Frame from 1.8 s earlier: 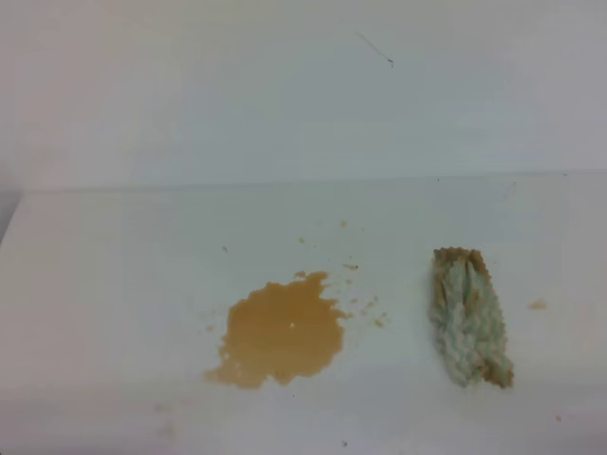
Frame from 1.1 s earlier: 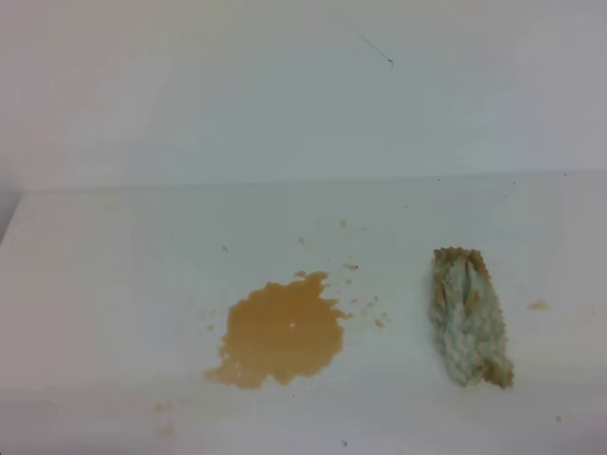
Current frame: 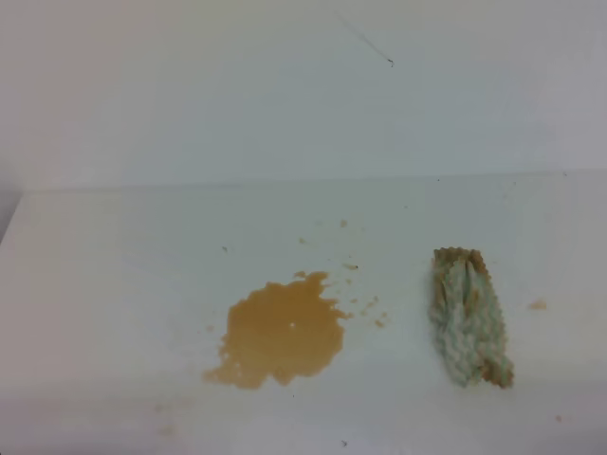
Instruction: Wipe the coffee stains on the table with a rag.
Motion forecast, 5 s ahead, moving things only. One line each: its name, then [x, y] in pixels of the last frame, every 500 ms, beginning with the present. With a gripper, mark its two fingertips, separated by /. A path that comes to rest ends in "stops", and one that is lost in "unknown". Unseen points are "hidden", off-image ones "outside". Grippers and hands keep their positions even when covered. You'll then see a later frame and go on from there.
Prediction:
stained green rag: [469, 318] [469, 318] [469, 318] [469, 318] [469, 318] [469, 318] [469, 318] [469, 318] [469, 318] [469, 319] [457, 325]
robot's right gripper: outside outside outside outside outside outside outside [497, 239]/[545, 214] [456, 284]/[508, 260] [445, 305]/[493, 284] [441, 315]/[450, 311]

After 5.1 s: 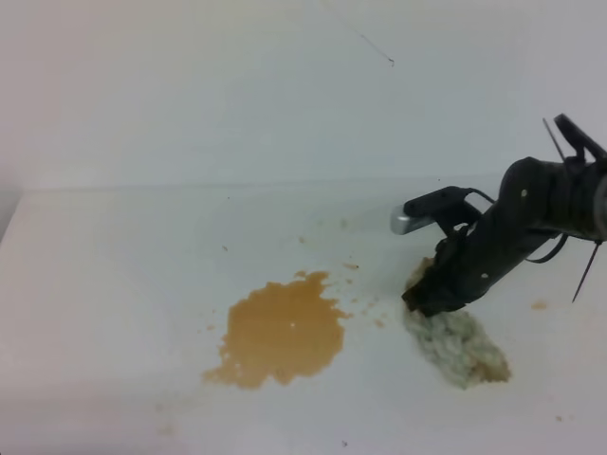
stained green rag: [452, 327] [353, 339] [348, 306] [344, 274] [307, 292] [242, 338] [219, 348] [237, 358] [322, 298] [406, 237] [518, 258]
robot's right gripper: [424, 317]/[425, 316] [325, 314]/[325, 313] [289, 269]/[290, 268] [316, 221]/[316, 221] [271, 289]/[272, 288] [214, 339]/[215, 339] [179, 334]/[180, 334] [245, 364]/[246, 364] [319, 316]/[319, 316] [370, 206]/[371, 205] [513, 210]/[514, 210]

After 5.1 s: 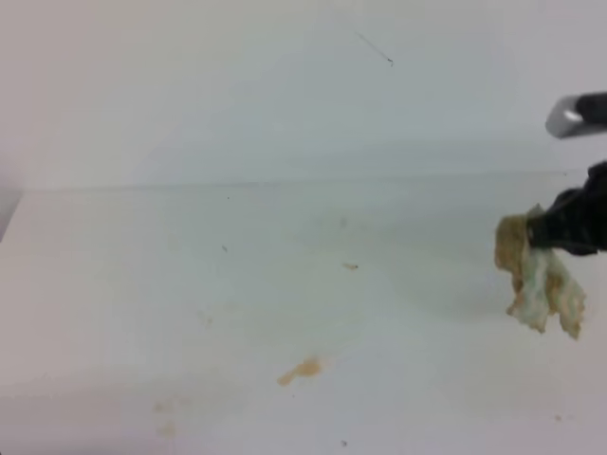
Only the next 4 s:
stained green rag: [538, 273] [524, 341] [515, 341] stops
robot's right gripper: [524, 227]/[526, 227] [519, 287]/[573, 275] outside outside outside outside outside outside outside

